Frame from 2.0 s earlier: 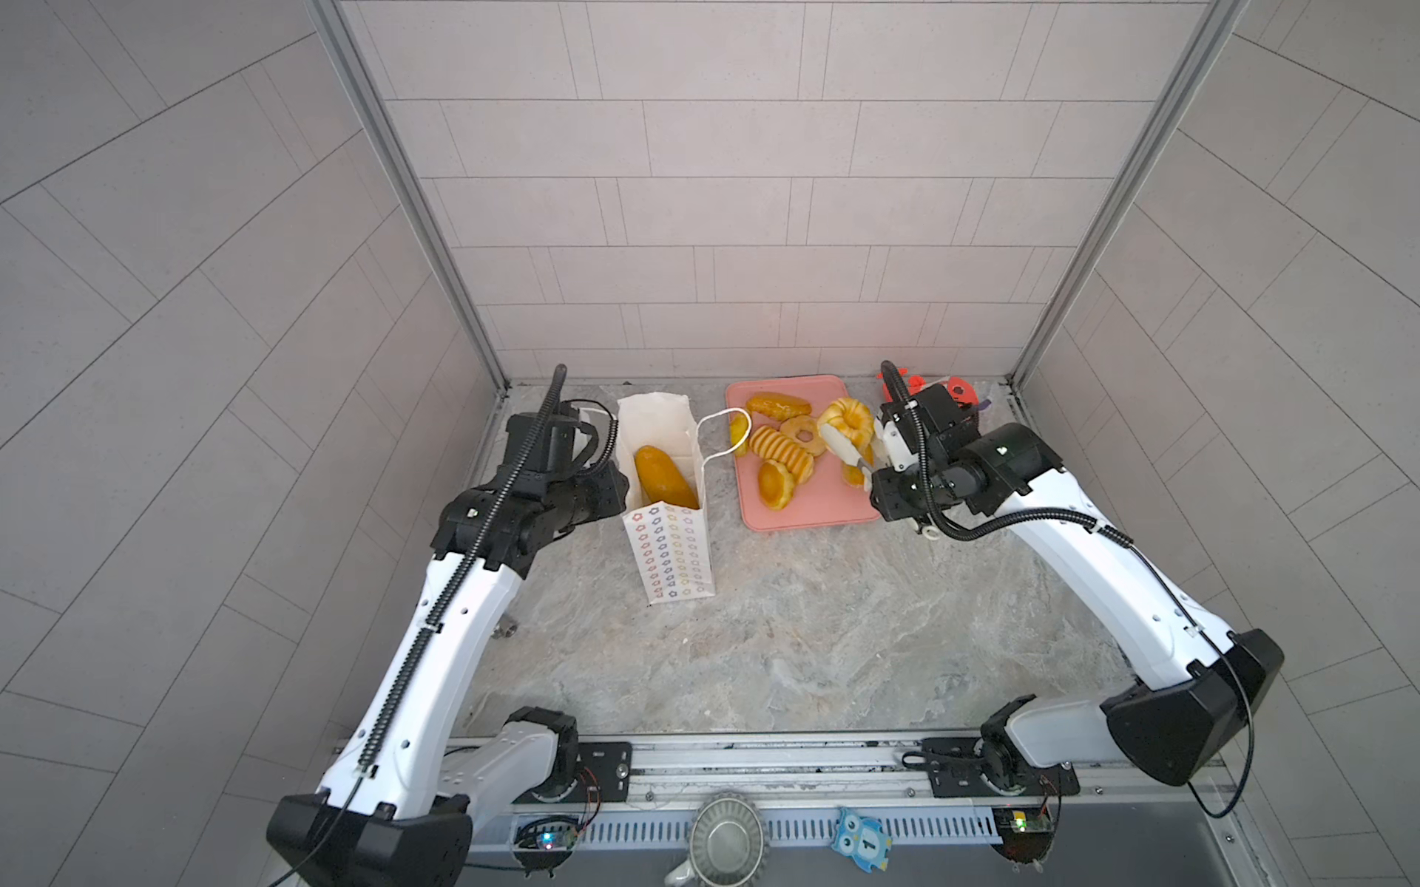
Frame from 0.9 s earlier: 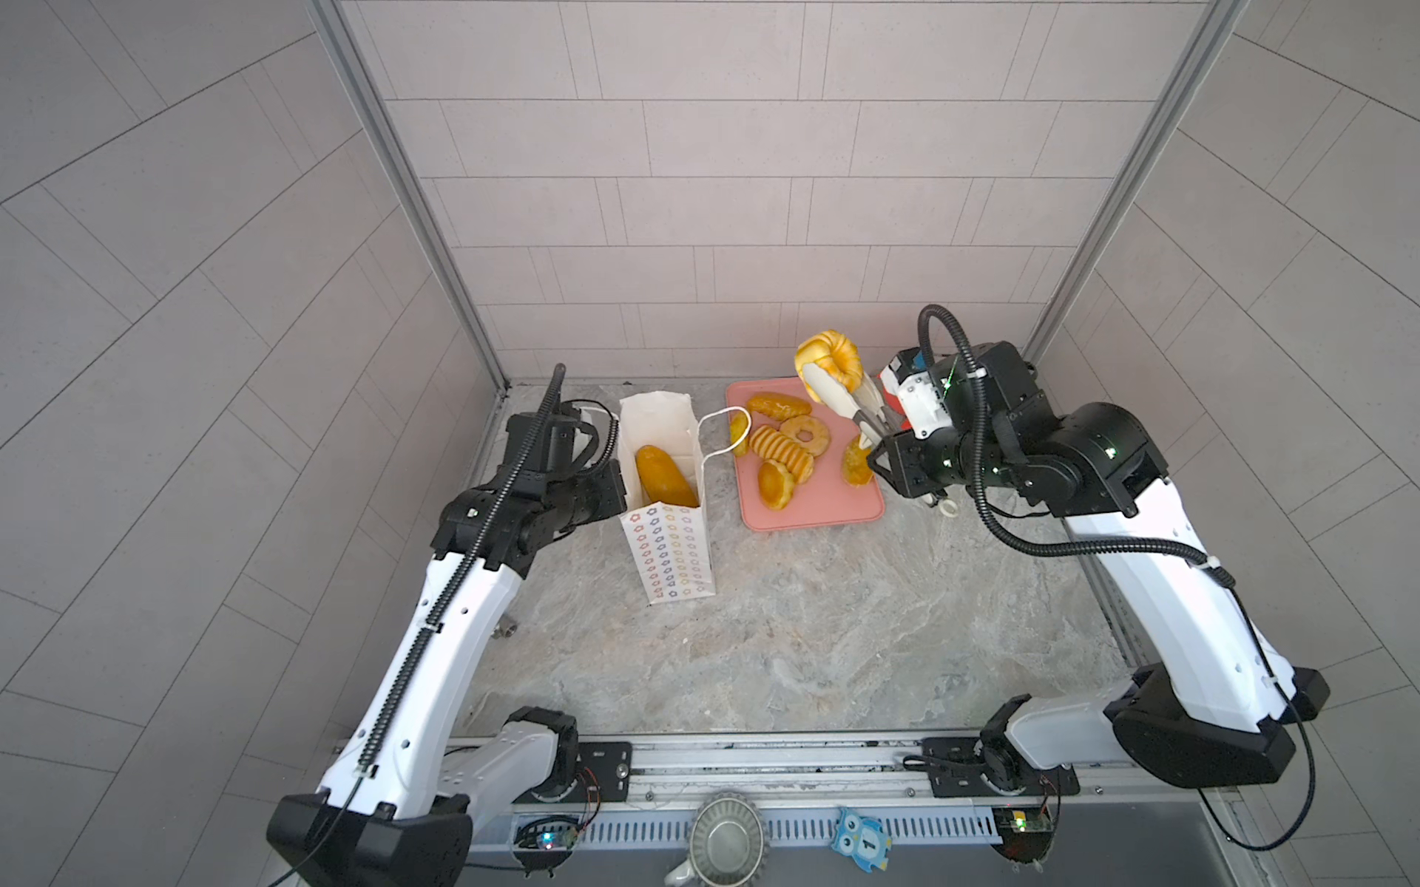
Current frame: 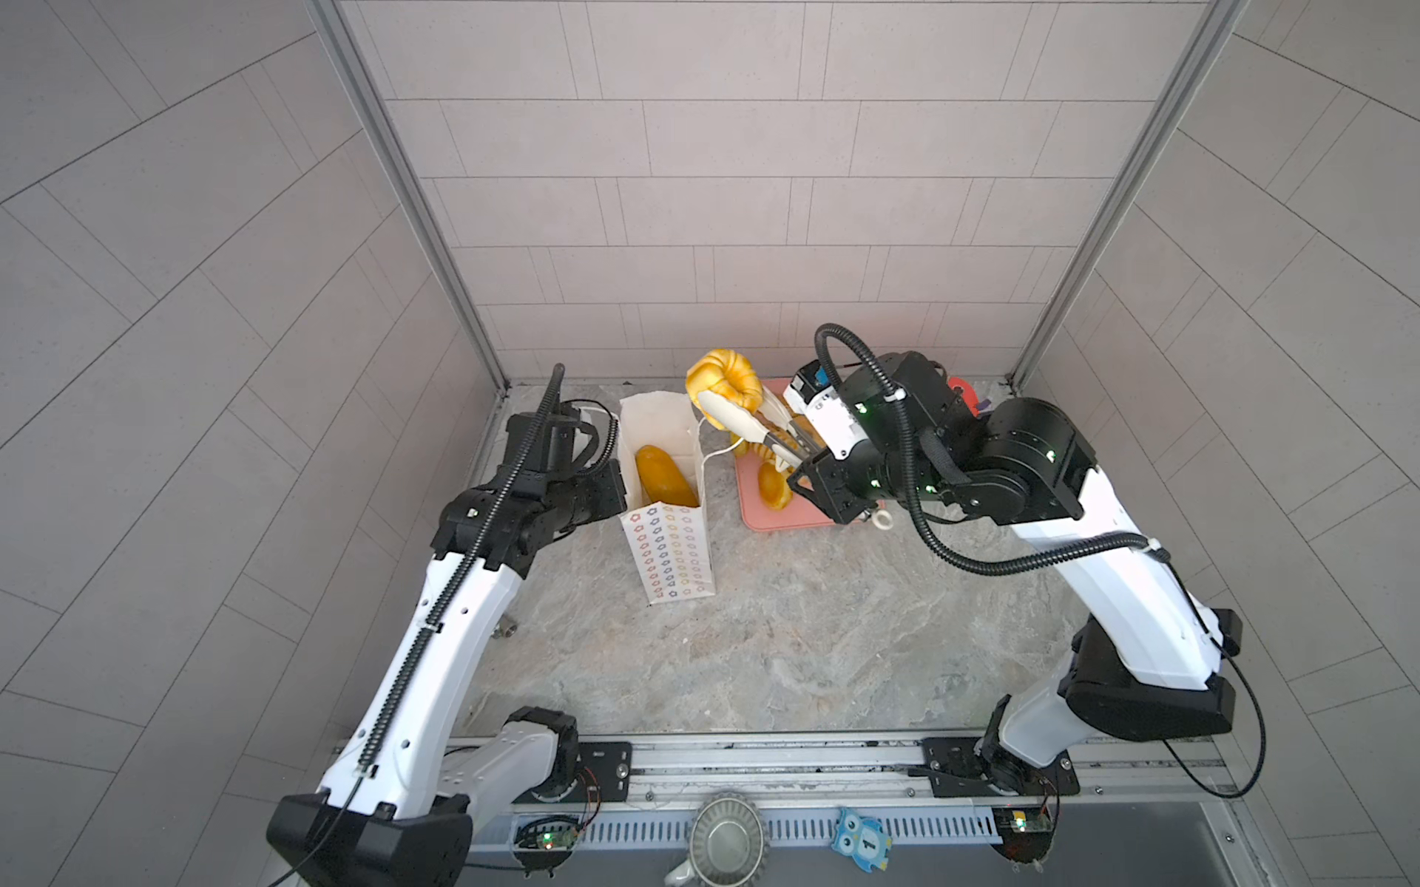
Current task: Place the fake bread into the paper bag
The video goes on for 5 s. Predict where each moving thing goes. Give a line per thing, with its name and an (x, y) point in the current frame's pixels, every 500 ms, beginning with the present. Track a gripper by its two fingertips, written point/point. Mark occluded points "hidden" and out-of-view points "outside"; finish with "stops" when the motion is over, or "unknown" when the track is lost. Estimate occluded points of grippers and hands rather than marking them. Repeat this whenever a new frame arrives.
round ridged ring bread: (723, 386) (686, 401) (674, 417) (668, 432) (663, 450) (667, 453) (671, 475) hidden hidden hidden hidden
right gripper: (703, 395)/(750, 384) (666, 412)/(717, 399) (654, 430)/(703, 415) (643, 446)/(695, 428) (641, 463)/(690, 443) (643, 468)/(690, 448) (642, 472)/(690, 447) (645, 469)/(692, 442) (652, 455)/(697, 430) (676, 403)/(717, 378) (743, 348)/(788, 328)

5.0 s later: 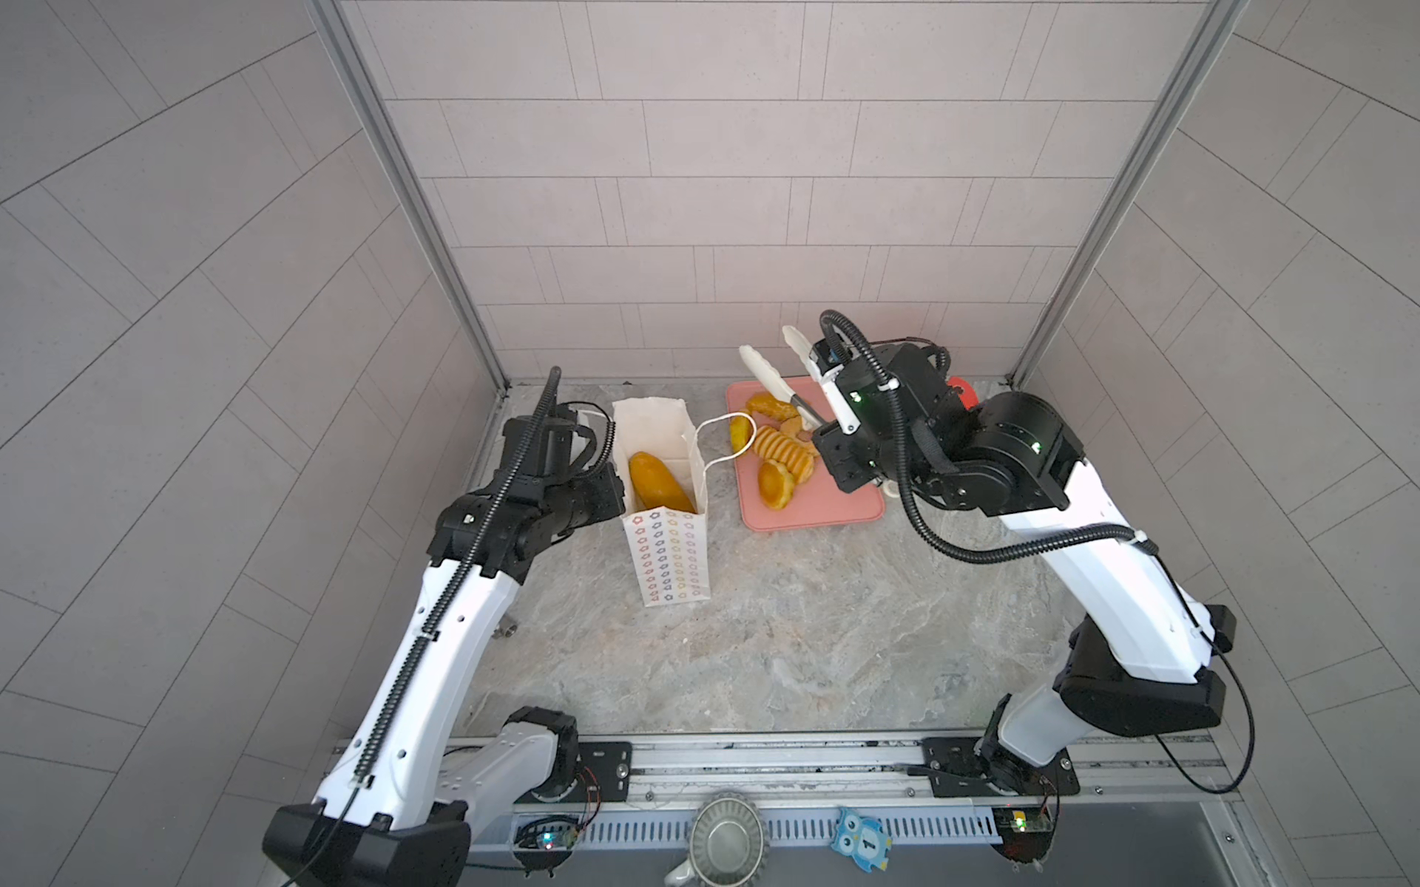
right gripper: (743, 348)/(788, 328) (814, 384)/(854, 375) (810, 412)/(850, 408) (802, 435)/(839, 430) (794, 459)/(830, 450) (783, 477)/(819, 470) (774, 490)/(810, 483) (768, 499)/(803, 490) (762, 497)/(799, 490) (756, 490)/(795, 483) (758, 483)/(793, 478)

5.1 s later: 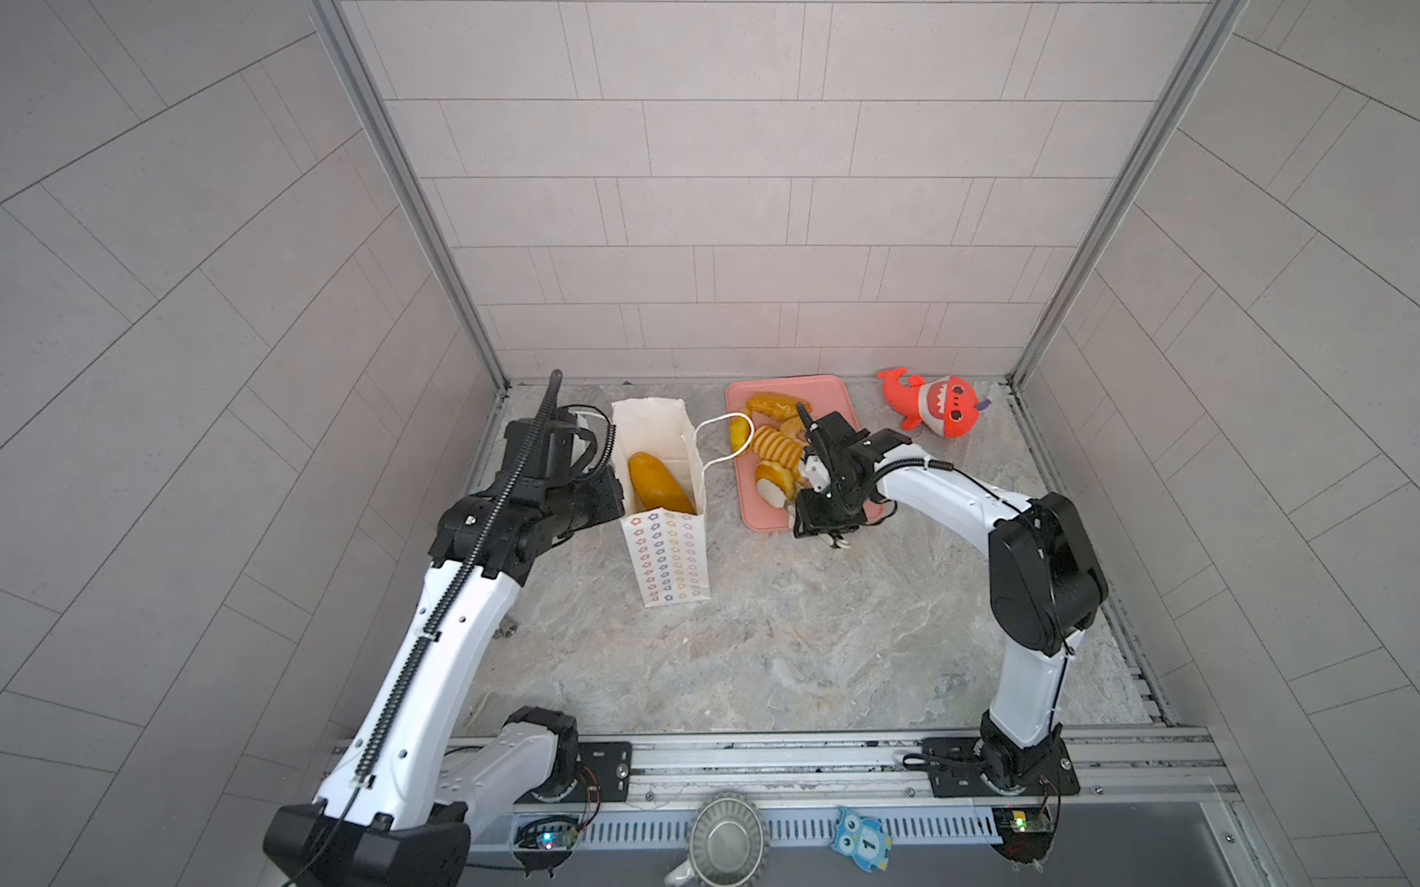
yellow oval bun: (774, 481) (777, 481) (781, 457) (794, 427) (795, 403) (793, 380) (790, 357) (751, 363) (699, 390) (685, 413) (673, 429)
right gripper: (759, 481)/(792, 477) (763, 481)/(792, 475) (770, 459)/(801, 455) (785, 428)/(814, 425) (784, 403)/(815, 401) (780, 380)/(812, 379) (775, 357)/(810, 357) (735, 363)/(773, 361) (683, 392)/(721, 384) (671, 415)/(709, 406) (660, 432)/(698, 422)

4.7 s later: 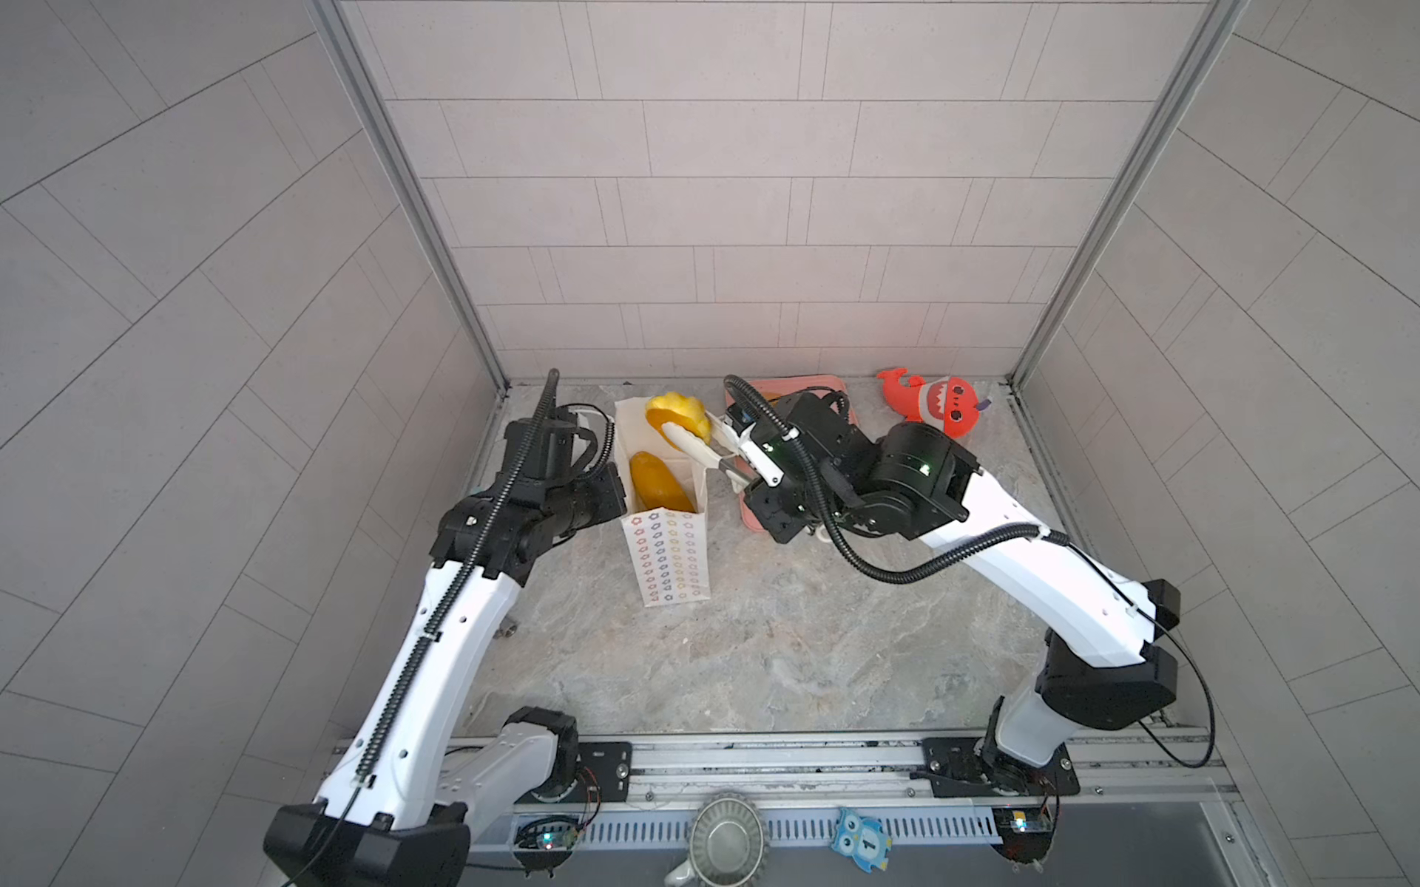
yellow oval bun: (679, 421) (668, 433) (662, 445) (664, 469) (668, 490) hidden hidden hidden hidden hidden hidden
right gripper: (666, 424)/(703, 415) (657, 437)/(694, 427) (650, 451)/(688, 438) (647, 459)/(687, 440) (651, 451)/(694, 425) (663, 432)/(703, 406) (708, 383)/(747, 361) (783, 343)/(823, 332) (837, 368)/(874, 366) (850, 412)/(885, 410) (848, 446)/(883, 444)

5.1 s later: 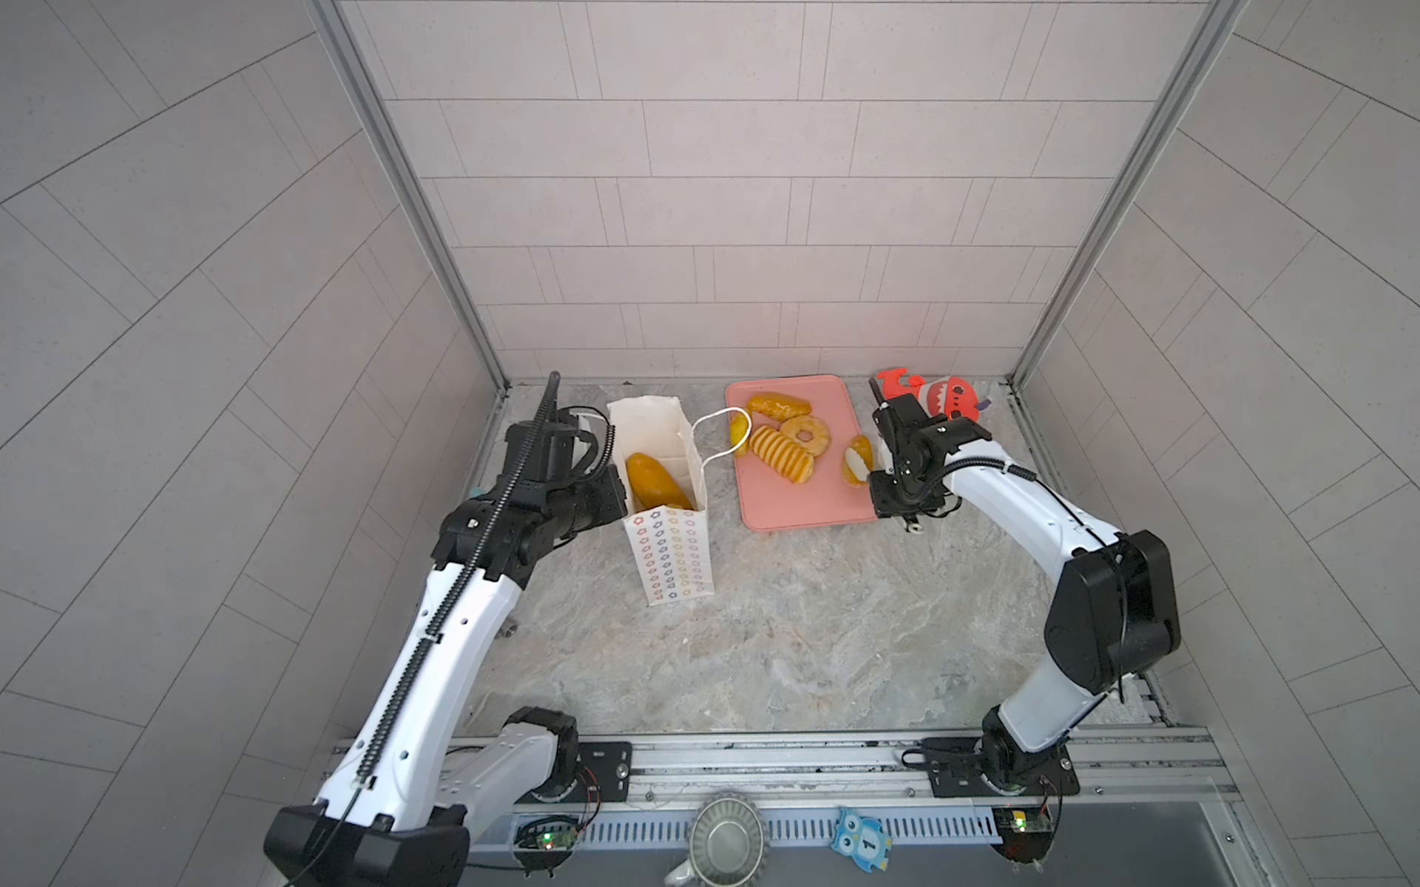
small golden bread roll: (861, 457) (861, 457) (859, 455) (857, 455) (856, 453) (859, 444) (863, 432) (864, 411) (865, 391) (858, 370) (836, 351)
right gripper: (848, 450)/(883, 448) (843, 458)/(879, 454) (838, 459)/(875, 455) (835, 457)/(873, 453) (839, 455)/(870, 451) (843, 446)/(873, 442) (845, 434)/(877, 430) (845, 412)/(877, 408) (845, 390)/(878, 387) (838, 368)/(872, 366) (816, 349)/(852, 348)

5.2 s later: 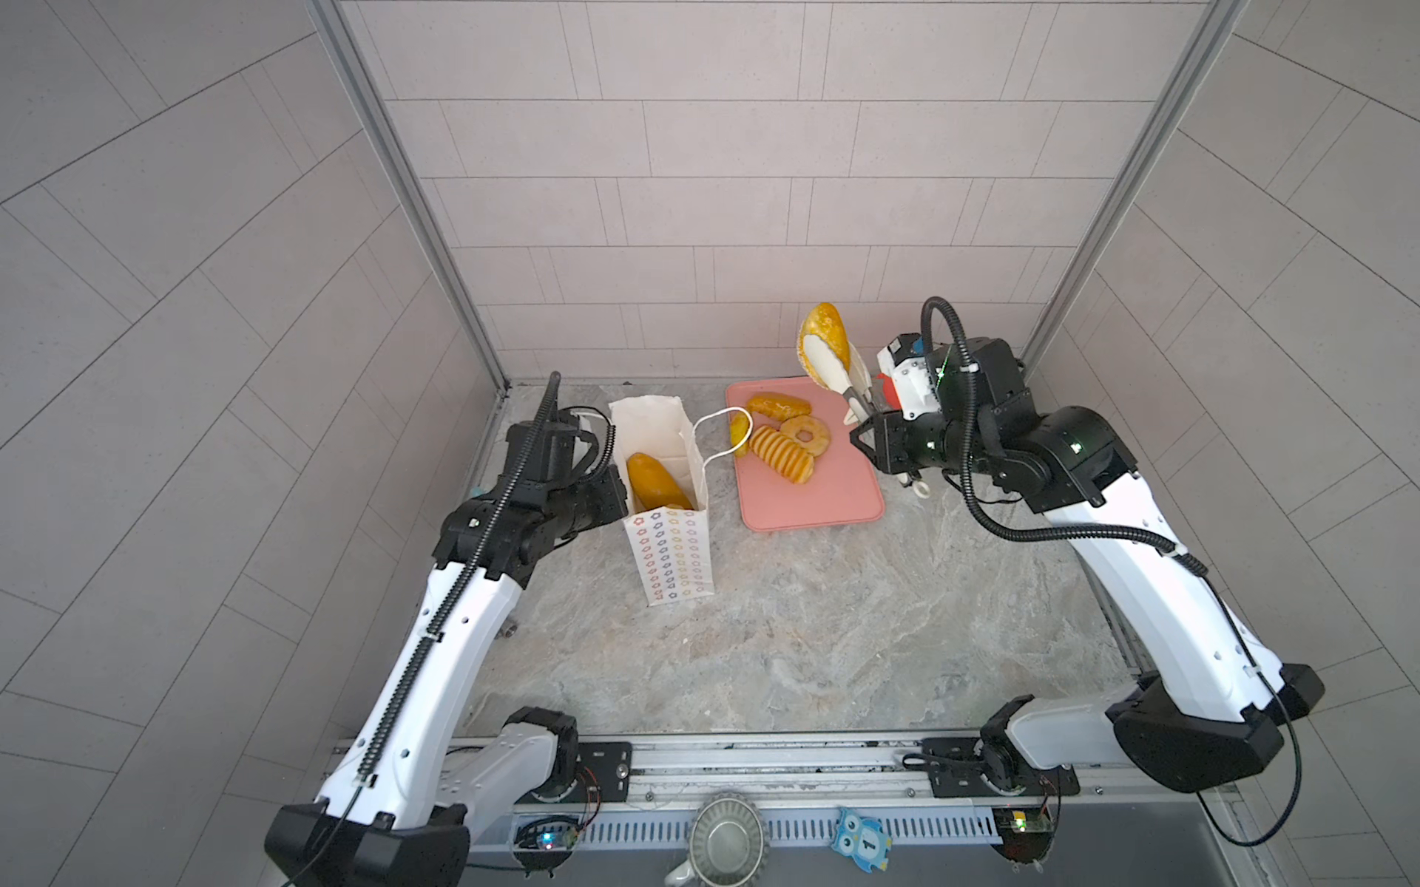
small golden bread roll: (825, 341) (762, 355) (708, 367) (678, 381) (664, 397) (661, 404) (665, 443) (676, 498) stops
right gripper: (805, 339)/(843, 339) (740, 356)/(781, 350) (686, 370)/(727, 361) (655, 387)/(695, 376) (643, 405)/(682, 393) (640, 412)/(679, 399) (640, 415)/(681, 398) (645, 406)/(687, 383) (702, 379)/(745, 360) (792, 350)/(836, 339) (830, 373)/(874, 368)

